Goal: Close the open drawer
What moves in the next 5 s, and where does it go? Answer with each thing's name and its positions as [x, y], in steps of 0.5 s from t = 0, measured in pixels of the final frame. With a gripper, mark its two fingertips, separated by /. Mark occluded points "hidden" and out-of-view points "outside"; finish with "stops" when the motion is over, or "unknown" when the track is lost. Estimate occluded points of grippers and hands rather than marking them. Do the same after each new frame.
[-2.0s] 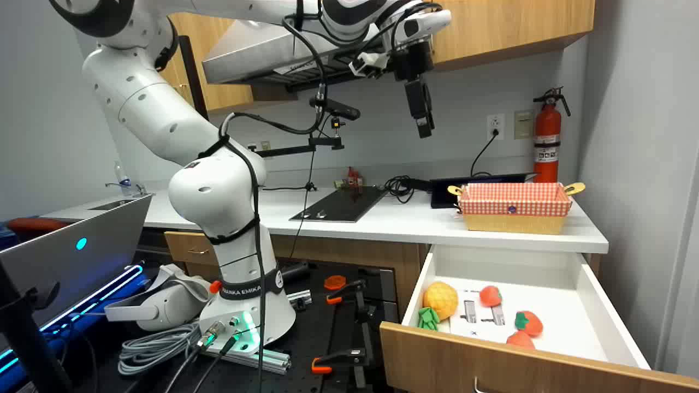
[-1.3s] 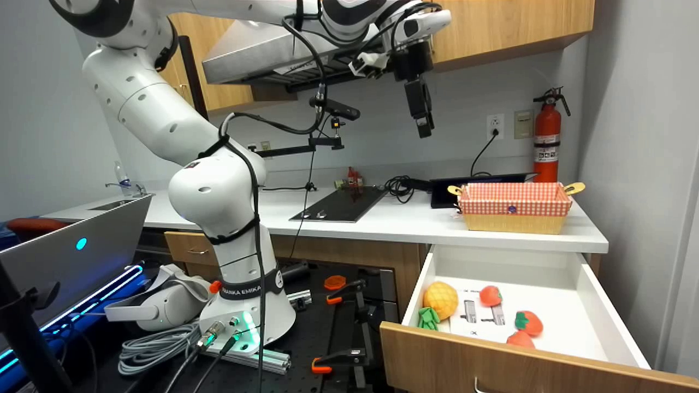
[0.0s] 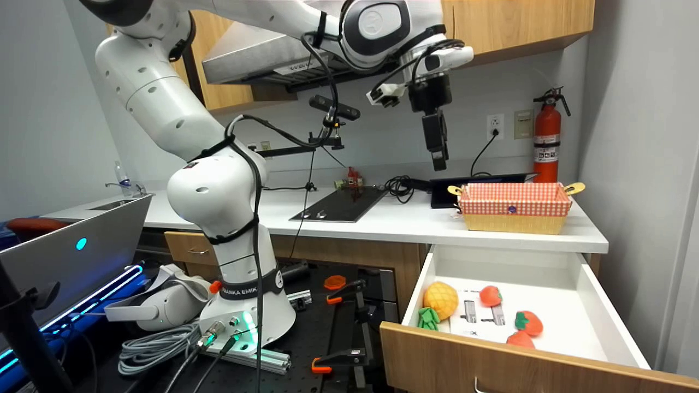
wooden drawer with metal handle: [518, 325] [518, 325] [518, 325] [518, 325] [518, 325] [518, 325] [518, 325] [518, 325] [521, 323] [518, 308] [514, 291]
gripper: [442, 169]/[445, 161] [471, 215]/[472, 204] [508, 273]/[508, 255] [539, 338]/[538, 313] [583, 382]/[576, 352] outside/[614, 377] outside outside [590, 382]/[590, 382] [560, 334]/[560, 334] [519, 290]/[519, 289]

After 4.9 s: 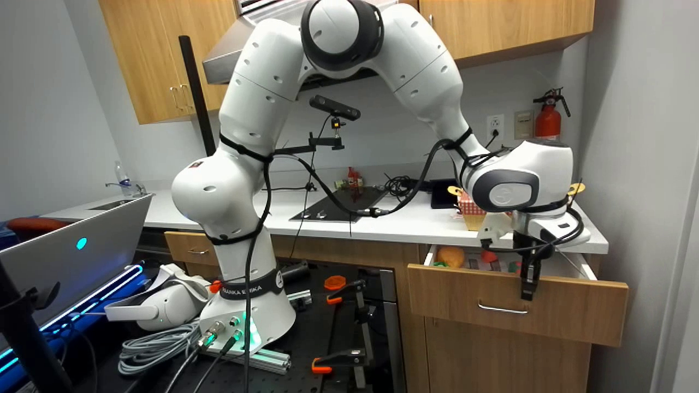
wooden drawer with metal handle: [514, 293] [513, 286] [512, 284] [511, 281] stops
gripper: [527, 299]/[527, 298] [517, 272]/[518, 272] [520, 269]/[520, 268] [512, 263]/[512, 262] [504, 257]/[504, 257] [502, 256]/[502, 255] [501, 254]/[501, 254] [500, 253]/[500, 253] [500, 244]/[501, 244] [499, 220]/[499, 220] [499, 185]/[498, 185]

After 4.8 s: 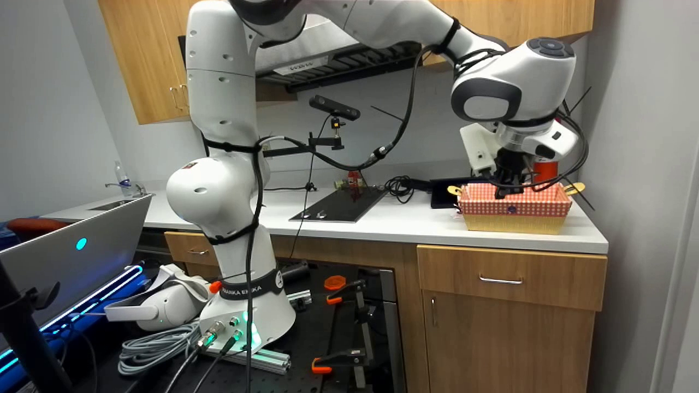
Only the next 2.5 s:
gripper: [499, 200]/[499, 200] [493, 165]/[493, 164] [483, 148]/[482, 147] [478, 137]/[478, 137] [484, 142]/[470, 129] [490, 143]/[465, 121]

